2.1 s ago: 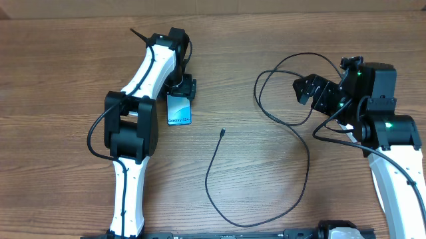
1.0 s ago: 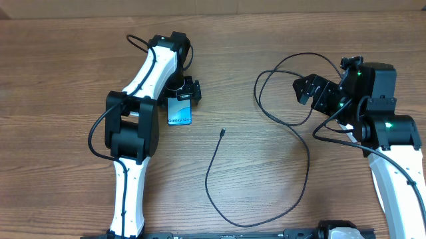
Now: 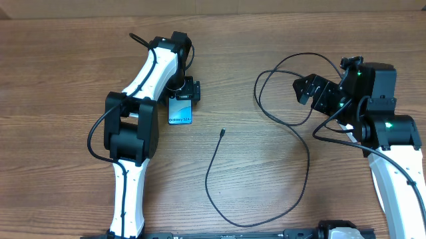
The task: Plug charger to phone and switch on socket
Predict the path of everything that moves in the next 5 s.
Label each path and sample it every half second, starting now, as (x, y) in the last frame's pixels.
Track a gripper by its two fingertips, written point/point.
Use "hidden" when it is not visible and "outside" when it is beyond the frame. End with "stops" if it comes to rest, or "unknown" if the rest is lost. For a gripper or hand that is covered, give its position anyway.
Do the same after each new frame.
blue Galaxy smartphone: (180, 100) (180, 100) (181, 100) (181, 100) (181, 100) (180, 100) (180, 101) (179, 100) (180, 97) (186, 90) (194, 82)
robot's left gripper: (166, 105)/(193, 103) (168, 104)/(193, 103) (169, 104)/(192, 103) (170, 104)/(191, 102) (170, 104)/(191, 102) (170, 104)/(190, 102) (169, 104)/(189, 103) (168, 107)/(188, 105) (168, 98)/(189, 96) (176, 100)/(196, 92) (188, 91)/(200, 75)

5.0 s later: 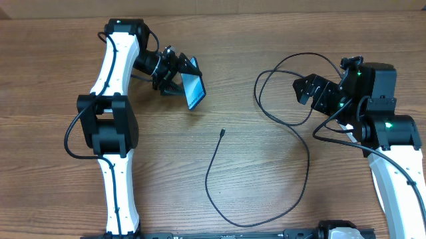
blue Galaxy smartphone: (193, 83) (201, 71) (203, 63) (204, 58) stops
robot's left gripper: (188, 92)/(200, 76) (198, 81)/(204, 61) (202, 72)/(204, 51) (204, 68)/(204, 46) stops
robot's right gripper: (296, 84)/(324, 96) (294, 82)/(320, 95) (270, 88)/(299, 92) (242, 93)/(274, 87) (229, 81)/(260, 75) (197, 84)/(232, 77) (191, 73)/(224, 68) (198, 72)/(217, 69) (201, 72)/(214, 70) (202, 72)/(211, 71) (204, 70)/(209, 70)

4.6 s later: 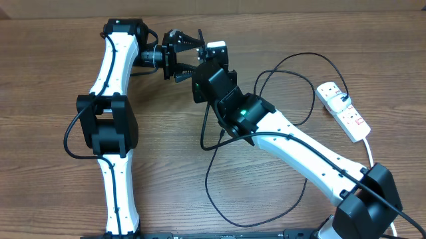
blue Galaxy smartphone: (204, 58) (204, 58) (202, 58) (206, 59) (215, 60) (199, 64) (210, 61) (208, 62) (206, 64) stops
robot's left gripper: (204, 68)/(204, 46) (204, 68)/(204, 46) (202, 68)/(202, 45) (203, 69)/(202, 39) (203, 66)/(202, 38) (203, 63)/(202, 41) (203, 60)/(202, 44) (203, 57)/(202, 46) (203, 56)/(202, 47) stops
robot's right gripper: (202, 71)/(210, 70) (204, 70)/(208, 70) (207, 69)/(208, 69) (210, 69)/(210, 69) (213, 66)/(213, 66) (198, 66)/(198, 66) (209, 64)/(209, 64) (207, 66)/(207, 66) (204, 67)/(204, 67) (203, 67)/(203, 67) (201, 57)/(205, 74)

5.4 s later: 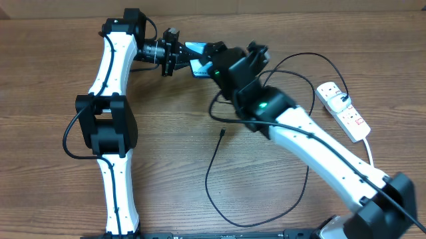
blue Galaxy smartphone: (201, 60) (179, 58) (162, 56) (159, 58) (159, 58) (159, 58) (159, 58) (159, 58) (159, 58) (159, 58) (186, 37)
robot's left gripper: (200, 59)/(200, 58) (181, 63)/(181, 63) (159, 56)/(159, 56) (158, 57)/(158, 57) (158, 57)/(158, 57) (158, 58)/(158, 58) (158, 58)/(158, 58) (158, 58)/(158, 58) (158, 58)/(158, 58) (158, 58)/(158, 58) (183, 36)/(183, 36)
robot's right gripper: (212, 49)/(233, 75) (229, 86)/(257, 97) (222, 129)/(245, 133) (215, 132)/(238, 135) (215, 131)/(234, 134) (220, 133)/(233, 137) (219, 137)/(229, 140) (221, 138)/(225, 140) (221, 138)/(223, 139) (222, 138)/(222, 138) (212, 123)/(212, 123)

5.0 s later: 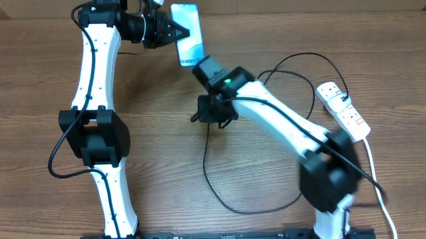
blue Galaxy smartphone: (188, 35) (196, 29) (198, 30) (205, 33) (206, 33) (207, 33) (207, 32) (207, 31) (204, 29) stops
black charging cable: (274, 125) (273, 118) (273, 117) (274, 117) (274, 117) (274, 116) (274, 116) (274, 117) (274, 116) (273, 118) (274, 120)
robot's left gripper: (185, 34)/(185, 34) (194, 25)/(194, 25) (194, 25)/(194, 25) (206, 32)/(206, 32) (207, 32)/(207, 32) (207, 31)/(207, 31) (207, 32)/(207, 32) (205, 29)/(205, 29) (202, 27)/(202, 27) stops
robot's right gripper: (211, 119)/(211, 119) (208, 93)/(208, 93) (207, 90)/(207, 90) (210, 87)/(210, 87) (214, 85)/(214, 85) (214, 84)/(214, 84) (213, 83)/(213, 83) (215, 86)/(215, 86) (214, 83)/(214, 83) (212, 82)/(212, 82) (207, 83)/(220, 81)

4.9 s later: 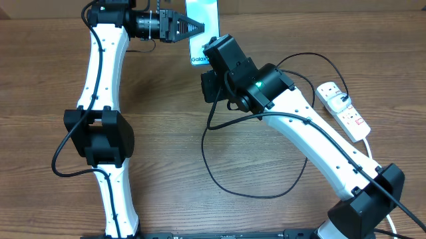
blue Galaxy smartphone: (204, 29) (192, 35) (183, 37) (180, 38) stops
robot's left gripper: (202, 28)/(202, 28) (190, 33)/(190, 33) (180, 36)/(180, 36) (178, 37)/(178, 37) stops
robot's right gripper: (209, 83)/(215, 82) (229, 76)/(251, 79) (228, 85)/(249, 88) (220, 80)/(236, 83) (213, 85)/(227, 87) (217, 95)/(229, 96) (217, 98)/(227, 100) (218, 101)/(223, 102) (218, 100)/(223, 101) stops

